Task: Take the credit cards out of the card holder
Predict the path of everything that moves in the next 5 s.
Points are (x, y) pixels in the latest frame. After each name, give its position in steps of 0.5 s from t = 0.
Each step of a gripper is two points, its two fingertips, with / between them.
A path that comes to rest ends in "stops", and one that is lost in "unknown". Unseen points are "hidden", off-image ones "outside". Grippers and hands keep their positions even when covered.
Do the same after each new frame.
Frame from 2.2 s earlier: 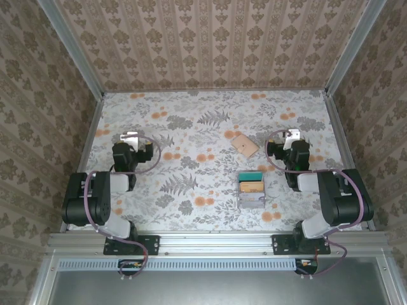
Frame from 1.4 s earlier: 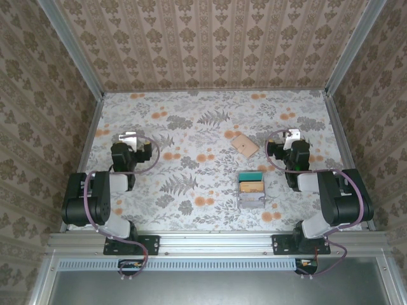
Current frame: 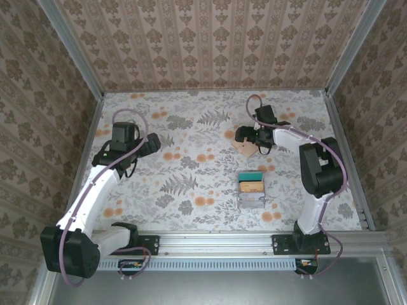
tan card holder: (245, 146) hidden hidden (216, 151) (216, 152) (217, 152) (218, 152) (218, 152) (217, 152) (212, 152) (207, 152)
robot's left gripper: (132, 149)/(154, 141) (137, 151)/(159, 145) (153, 157)/(173, 153) (194, 146)/(205, 149) (209, 146)/(216, 150) (210, 145)/(220, 152) (211, 145)/(220, 151) (214, 147)/(221, 152) (215, 149)/(218, 151) (212, 147)/(212, 147) (197, 149)/(197, 149)
robot's right gripper: (239, 137)/(258, 142) (226, 144)/(245, 147) (206, 157)/(225, 158) (233, 146)/(254, 150) (248, 149)/(269, 155) (250, 150)/(271, 157) (249, 150)/(271, 157) (250, 150)/(271, 157) (250, 151)/(271, 158) (243, 153)/(264, 159) (222, 149)/(241, 153)

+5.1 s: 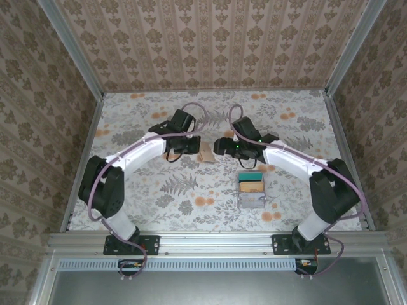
tan card holder: (206, 152) (205, 155) (203, 156) (201, 156) (197, 157) (194, 158) (192, 160) stops
robot's left gripper: (196, 149)/(196, 149) (197, 146)/(197, 146) (194, 148)/(194, 148) (176, 153)/(176, 153) (170, 157)/(170, 157) (170, 158)/(170, 158) (169, 163)/(169, 163) (167, 164)/(172, 163) (172, 156)/(181, 154) (175, 164)/(184, 161) (177, 166)/(185, 163)
robot's right gripper: (217, 149)/(233, 152) (201, 150)/(212, 152) (204, 153)/(211, 155) (208, 152)/(214, 153) (209, 158)/(214, 159) (208, 158)/(208, 158) (203, 153)/(203, 153) (198, 155)/(198, 155) (205, 158)/(206, 158) (208, 160)/(209, 161) (208, 160)/(209, 161)

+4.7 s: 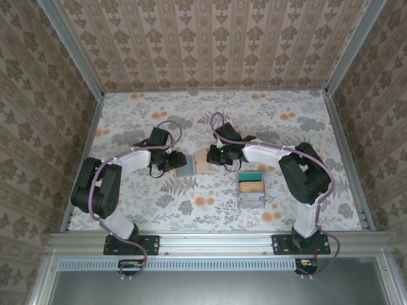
robot's left gripper: (176, 167)/(184, 164) (178, 166)/(186, 163) (185, 166)/(195, 163) (178, 162)/(189, 159) (179, 163)/(189, 160) (177, 165)/(187, 162) (182, 165)/(192, 163) (186, 164)/(197, 161) (197, 164)/(207, 161) (194, 152)/(204, 149) (177, 159)/(177, 159)
robot's right gripper: (208, 160)/(209, 161) (208, 160)/(209, 161) (208, 160)/(209, 161) (208, 160)/(209, 161) (208, 160)/(209, 161) (208, 160)/(209, 161) (208, 161)/(209, 161) (208, 161)/(208, 161) (213, 159)/(218, 160) (214, 155)/(220, 157) (198, 155)/(200, 156)

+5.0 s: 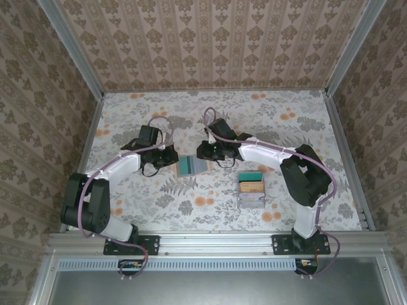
teal credit card: (186, 165) (186, 165) (185, 165) (185, 165) (188, 165) (192, 164) (191, 164) (191, 164) (192, 164) (197, 163) (205, 162)
robot's left gripper: (177, 159)/(177, 159) (177, 167)/(177, 167) stops
robot's right gripper: (198, 155)/(201, 155) (192, 165)/(194, 165) (192, 167)/(194, 168) (192, 168)/(194, 168) (195, 167)/(196, 167) (200, 163)/(203, 164) (196, 159)/(200, 160) (194, 161)/(197, 162) (194, 162)/(195, 162) (202, 161)/(202, 161) (208, 156)/(208, 156)

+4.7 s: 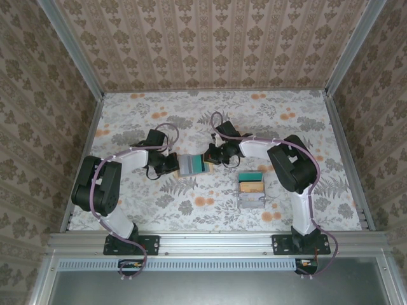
teal credit card: (199, 163) (209, 161) (219, 159) (232, 159) hidden hidden hidden hidden hidden (250, 179) (250, 179)
robot's left gripper: (177, 169)/(177, 169) (176, 169)/(176, 169) (170, 152)/(180, 149) (163, 153)/(182, 149) (160, 154)/(179, 150) (157, 155)/(176, 151) (155, 158)/(175, 154) (153, 159)/(173, 155) (154, 162)/(174, 158) (165, 164)/(176, 160) (169, 167)/(179, 162)
robot's right gripper: (205, 161)/(205, 161) (208, 153)/(209, 153) (215, 147)/(215, 147) (235, 159)/(235, 158) (250, 175)/(250, 174) (248, 176)/(248, 176) (249, 179)/(249, 179) (250, 176)/(250, 170) (234, 156)/(238, 150) (209, 155)/(212, 155) (210, 159)/(211, 159)

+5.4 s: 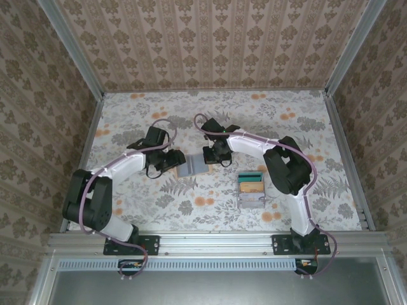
robot's left gripper: (174, 166)/(183, 162) (177, 167)/(185, 164) (182, 168)/(189, 165) (178, 166)/(186, 163) (178, 169)/(186, 166) (183, 166)/(194, 162) (186, 163)/(196, 159) (175, 162)/(186, 157) (174, 166)/(184, 162) (175, 168)/(185, 163) (177, 168)/(187, 164)

